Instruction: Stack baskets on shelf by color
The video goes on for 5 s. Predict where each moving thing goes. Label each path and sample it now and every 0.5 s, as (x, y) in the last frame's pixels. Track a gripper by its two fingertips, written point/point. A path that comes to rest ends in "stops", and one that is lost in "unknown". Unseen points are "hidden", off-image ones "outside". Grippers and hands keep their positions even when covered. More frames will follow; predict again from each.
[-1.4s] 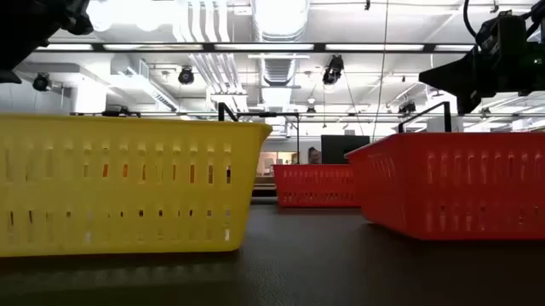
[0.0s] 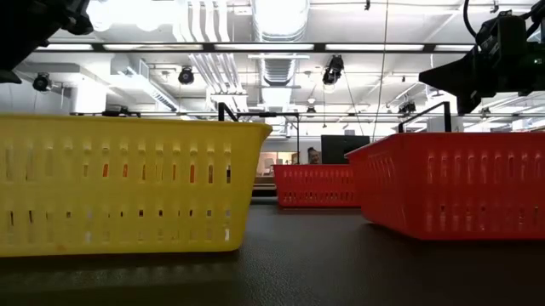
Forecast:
left gripper: (90, 31)/(85, 32) (90, 31)/(85, 32) (90, 31)/(85, 32) (95, 32)/(84, 33) (117, 37)/(78, 37) (140, 42)/(72, 40) (166, 44)/(81, 41) (183, 46)/(133, 44) (198, 48)/(189, 48) (174, 71)/(167, 71) (164, 65)/(151, 68)
right gripper: (419, 76)/(420, 81) (419, 71)/(420, 76) (420, 66)/(420, 72) (420, 62)/(421, 68) outside outside outside outside outside outside outside

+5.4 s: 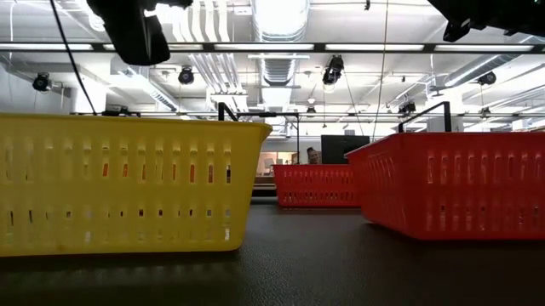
orange plastic basket: (175, 183) (175, 183) (175, 183) (175, 183) (175, 183) (187, 142) (207, 75) (299, 27) (296, 69) (293, 111) (292, 140)
left gripper: (166, 59)/(146, 64) (158, 61)/(132, 63) (143, 99)/(116, 92) (143, 146)/(121, 140) (146, 172)/(134, 171) (164, 130)/(158, 131) (198, 47)/(192, 50) (290, 5)/(286, 8) (292, 54)/(288, 57) (294, 104)/(291, 107) (297, 138)/(294, 141)

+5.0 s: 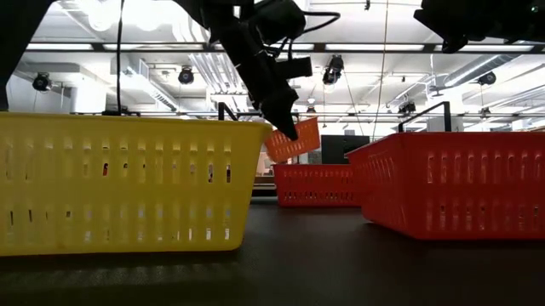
orange plastic basket: (292, 140) (290, 144) (280, 161) (280, 161) (280, 161) (280, 161) (280, 161) (280, 161) (280, 161) (280, 161) (269, 161)
left gripper: (297, 138)/(294, 141) (295, 142)/(291, 145) (295, 138)/(290, 140) (329, 83)/(324, 88) (323, 110)/(319, 114) (323, 83)/(319, 86) (301, 58)/(298, 60) (255, 54)/(252, 57) (226, 61)/(223, 65) (219, 61)/(216, 65) (218, 60)/(215, 64)
right gripper: (414, 13)/(414, 17) (414, 13)/(414, 17) (414, 13)/(414, 17) (414, 13)/(414, 17) (414, 12)/(414, 16) (410, 18)/(410, 23) (389, 20)/(389, 25) (347, 49)/(350, 54) (322, 106)/(327, 109) (316, 152)/(319, 154) (300, 159)/(303, 161)

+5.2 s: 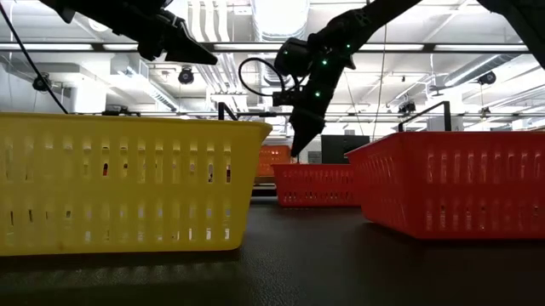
left gripper: (218, 60)/(215, 65) (218, 61)/(215, 65) (222, 55)/(220, 59) (225, 51)/(223, 55) (227, 48)/(224, 52) stops
right gripper: (291, 155)/(295, 157) (288, 138)/(290, 140) (268, 127)/(272, 129) (257, 138)/(262, 141) (259, 146)/(264, 148) (266, 150)/(271, 151) (262, 139)/(267, 140) (256, 137)/(262, 139) (251, 135)/(256, 137) (278, 123)/(282, 126) (297, 146)/(301, 148)

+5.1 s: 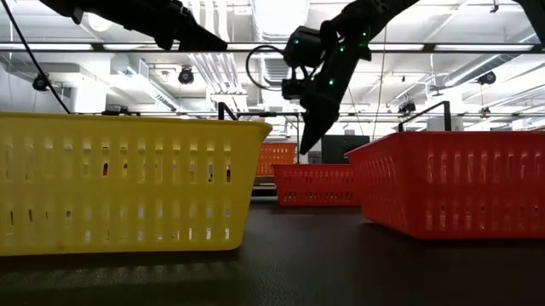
red plastic basket: (324, 185) (324, 185) (324, 185) (324, 185) (327, 181) (338, 159) (347, 136) (349, 122) (336, 147) (334, 156) (335, 160)
right gripper: (300, 152)/(304, 155) (303, 149)/(307, 151) (328, 117)/(335, 119) (360, 141)/(380, 142) (365, 162)/(386, 163) (372, 137)/(382, 138) (367, 117)/(371, 117) (346, 111)/(350, 112) (333, 138)/(336, 140) stops

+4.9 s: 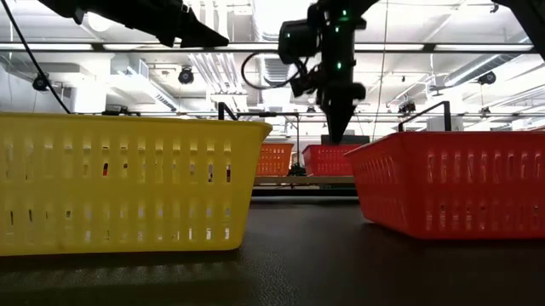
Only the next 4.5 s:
left gripper: (229, 42)/(227, 46) (229, 42)/(227, 46) (229, 42)/(227, 46) (229, 41)/(227, 45) (231, 45)/(228, 50) (231, 47)/(228, 51) (231, 47)/(228, 51) (240, 59)/(237, 62) (263, 88)/(259, 91) (274, 126)/(259, 132)
right gripper: (333, 141)/(337, 144) (334, 131)/(336, 133) (309, 153)/(314, 155) (317, 145)/(322, 147) (357, 127)/(360, 129) (363, 151)/(367, 153) (360, 150)/(364, 152) (357, 134)/(360, 136) (350, 98)/(352, 101) (357, 92)/(360, 95)

